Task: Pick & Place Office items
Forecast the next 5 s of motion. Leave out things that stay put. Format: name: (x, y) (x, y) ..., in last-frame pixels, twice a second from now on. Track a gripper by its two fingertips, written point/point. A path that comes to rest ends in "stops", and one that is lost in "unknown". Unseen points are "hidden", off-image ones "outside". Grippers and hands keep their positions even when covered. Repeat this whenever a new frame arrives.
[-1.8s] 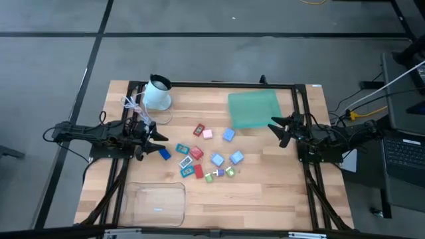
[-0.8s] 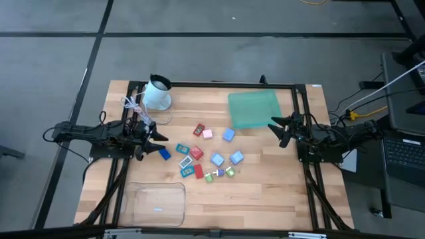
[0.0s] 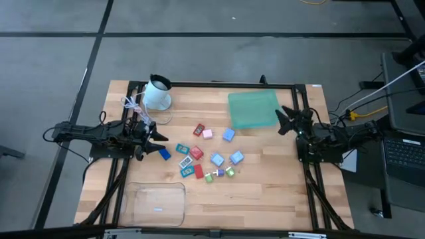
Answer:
robot's left gripper: (169, 141)/(166, 147) (169, 130)/(168, 138) (156, 104)/(159, 108) (161, 109)/(159, 111) (157, 100)/(157, 102) (170, 108)/(173, 116) (169, 138)/(164, 147) (170, 145)/(162, 154) (166, 149)/(159, 157) (165, 150)/(160, 158) (166, 150)/(163, 155)
robot's right gripper: (277, 109)/(284, 106) (281, 106)/(285, 106) (278, 108)/(279, 109) (282, 104)/(282, 104) (293, 97)/(290, 97) (296, 93)/(294, 89) stops

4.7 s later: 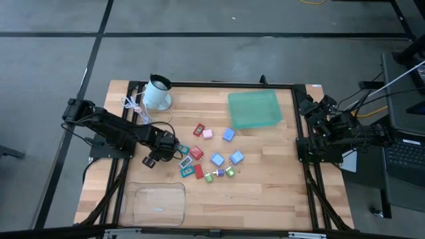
dark blue block: hidden hidden (183, 151) (172, 185) (169, 202) hidden hidden (175, 189) stops
clear plastic tray: (153, 204) (153, 204) (153, 204) (153, 204) (153, 204) (152, 200) (154, 193) (156, 189) stops
robot's left gripper: (165, 151)/(161, 156) (172, 147)/(169, 152) (186, 148)/(185, 154) (168, 190)/(164, 196) (169, 200)/(167, 207) (171, 195)/(169, 202) (173, 186)/(171, 194) (171, 190)/(169, 198) (178, 170)/(178, 178) (182, 137)/(181, 145) (186, 141)/(183, 149)
robot's right gripper: (297, 92)/(294, 88) (297, 92)/(294, 89) (297, 92)/(294, 89) (297, 93)/(293, 89) (297, 92)/(293, 89) (297, 92)/(293, 89) (303, 89)/(299, 85) (314, 84)/(308, 80) stops

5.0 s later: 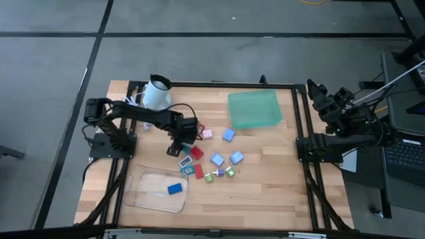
teal block: (185, 148) (185, 148) (185, 148) (181, 154) (172, 168) (163, 183) (158, 193) (160, 196) stops
robot's left gripper: (186, 141)/(183, 149) (187, 143)/(182, 152) (184, 144)/(182, 152) (184, 139)/(184, 144) (180, 146)/(178, 151) (155, 182)/(152, 188) (155, 187)/(153, 196) (164, 173)/(165, 183) (176, 127)/(184, 133) (191, 122)/(198, 129) (198, 120)/(205, 127)

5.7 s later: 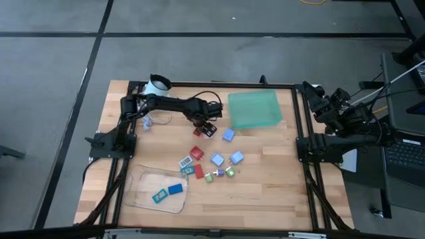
red block: (199, 129) (199, 130) (202, 127) (203, 122) (191, 132) (171, 162) (157, 179) (153, 183) (153, 186) (153, 188) (150, 184)
pink cube: (207, 134) (209, 136) (213, 138) (218, 141) stops
robot's left gripper: (198, 123)/(205, 129) (197, 128)/(203, 134) (200, 130)/(204, 134) (208, 108)/(211, 112) (192, 129)/(193, 134) (174, 162)/(175, 166) (154, 180)/(155, 186) (155, 180)/(159, 190) (153, 183)/(158, 193) (154, 183)/(161, 191) (168, 157)/(175, 166)

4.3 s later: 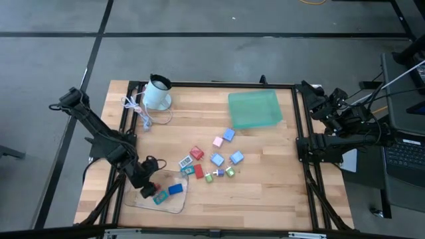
robot's left gripper: (147, 185)/(154, 194) (169, 170)/(175, 177) (173, 150)/(180, 160) (183, 152)/(190, 162) (185, 152)/(191, 163) (185, 157)/(187, 161) (189, 151)/(190, 153) (182, 153)/(192, 156) (178, 160)/(190, 160) (177, 167)/(188, 167) (180, 164)/(186, 165)
robot's right gripper: (303, 86)/(302, 82) (303, 86)/(302, 82) (303, 86)/(302, 82) (302, 86)/(301, 82) (301, 87)/(300, 82) (300, 88)/(299, 83) (300, 88)/(299, 83) (299, 89)/(299, 84) (299, 92)/(297, 86) stops

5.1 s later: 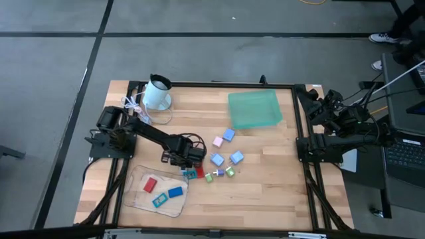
white block: (183, 165) hidden hidden hidden hidden (161, 191) stops
robot's left gripper: (181, 163)/(186, 163) (184, 137)/(189, 138) (163, 179)/(165, 184) (154, 183)/(159, 193) (165, 167)/(170, 178) (181, 145)/(185, 155) (190, 154)/(192, 164) (192, 158)/(199, 166) (194, 157)/(206, 158) (196, 164)/(207, 162) (195, 167)/(206, 165)
robot's right gripper: (297, 93)/(295, 87) (298, 92)/(296, 86) (297, 91)/(296, 86) (297, 91)/(296, 86) (297, 90)/(296, 85) (294, 92)/(294, 87) (293, 93)/(293, 88) (291, 95)/(291, 90) (290, 98)/(289, 93) (287, 106)/(284, 101) (288, 113)/(282, 106)

